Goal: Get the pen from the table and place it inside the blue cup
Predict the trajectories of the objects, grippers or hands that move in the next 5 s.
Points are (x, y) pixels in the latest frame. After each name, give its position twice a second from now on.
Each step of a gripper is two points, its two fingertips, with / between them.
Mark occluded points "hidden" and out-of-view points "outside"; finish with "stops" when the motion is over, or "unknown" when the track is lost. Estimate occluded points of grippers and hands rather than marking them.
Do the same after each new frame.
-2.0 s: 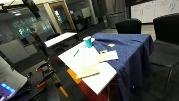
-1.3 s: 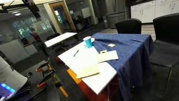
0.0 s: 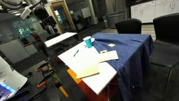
green pen: (76, 53) (76, 53) (76, 53) (76, 53) (76, 53) (76, 53) (76, 53) (76, 53) (76, 53) (77, 52) (77, 44)
gripper: (57, 32)/(51, 34) (61, 38)/(55, 40) (66, 42)/(60, 44) (69, 45)/(63, 46) (73, 47)/(67, 49) (77, 49)/(71, 50) (78, 50)/(73, 52) (79, 51)/(74, 52) (77, 53)/(76, 53) (78, 52)/(77, 52) (78, 44)/(77, 45)

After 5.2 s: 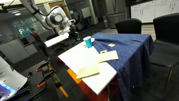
green pen: (78, 41) (77, 34) (78, 28) (79, 26) (80, 26) (81, 27) (82, 27) (83, 26) (83, 27) (83, 28) (84, 29)
gripper: (78, 41)/(78, 41) (77, 34)/(76, 34) (78, 28)/(78, 28) (80, 26)/(79, 26) (80, 26)/(80, 27) (81, 28)/(81, 28) (83, 27)/(82, 27) (84, 26)/(82, 26) (83, 27)/(82, 27) stops

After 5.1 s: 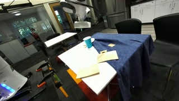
green pen: (84, 29) (84, 29) (84, 29) (85, 29) (86, 33) (87, 36) (88, 38) (88, 39) (89, 41) stops
gripper: (82, 28)/(81, 28) (83, 28)/(82, 28) (83, 28)/(82, 28) (83, 26)/(82, 27) (83, 29)/(82, 29) (83, 31)/(82, 32) (84, 33)/(83, 33) (86, 34)/(85, 35) (87, 36)/(86, 36) (89, 36)/(85, 37) (90, 34)/(84, 37)

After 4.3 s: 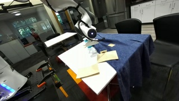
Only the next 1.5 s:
gripper: (88, 36)/(85, 37) (90, 35)/(84, 37) (90, 31)/(83, 33) (87, 23)/(80, 27)

